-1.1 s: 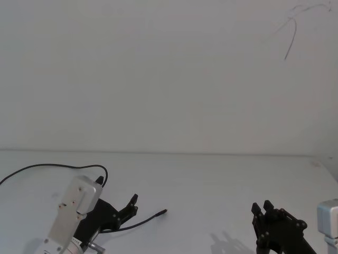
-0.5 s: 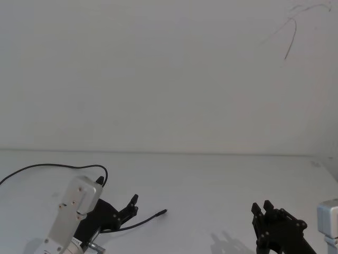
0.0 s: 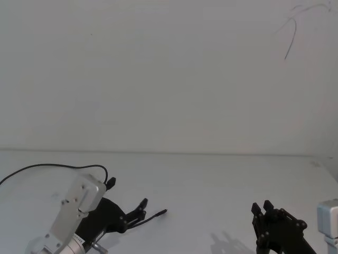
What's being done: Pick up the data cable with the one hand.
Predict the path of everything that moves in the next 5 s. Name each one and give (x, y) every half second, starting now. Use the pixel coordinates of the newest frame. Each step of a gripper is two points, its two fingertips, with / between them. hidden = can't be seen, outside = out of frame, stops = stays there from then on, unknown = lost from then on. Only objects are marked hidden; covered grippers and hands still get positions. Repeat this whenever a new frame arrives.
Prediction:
black data cable: (88, 197) (88, 197) (88, 197) (88, 197) (88, 197) (88, 197) (88, 198) (88, 198) (88, 199) (91, 199) (94, 199)
left gripper: (114, 178)/(146, 199) (118, 188)/(145, 212) (122, 198)/(143, 225) (125, 206)/(142, 235) (126, 208)/(142, 238) (127, 209)/(142, 240) (131, 216)/(143, 243) (134, 224)/(140, 238) (136, 228)/(138, 234) (136, 227)/(138, 232) (138, 223)/(139, 229)

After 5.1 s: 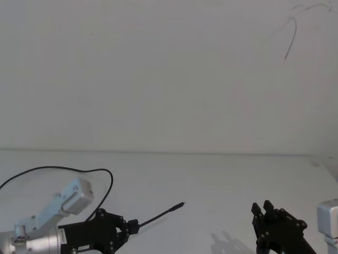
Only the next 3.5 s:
black data cable: (95, 199) (100, 205) (101, 207) stops
black voltage tester pen: (262, 247) (262, 247) (263, 246) (256, 218) (234, 185) (220, 177) (215, 181) (211, 186)
left gripper: (138, 223)/(139, 229) (136, 230)/(137, 236) (135, 233)/(136, 239) stops
right gripper: (255, 203)/(267, 201) (255, 203)/(267, 201) (256, 202)/(267, 199) (253, 178)/(265, 176) (239, 142)/(250, 141) (226, 133)/(237, 133) (221, 137)/(231, 137) (217, 143)/(227, 143)

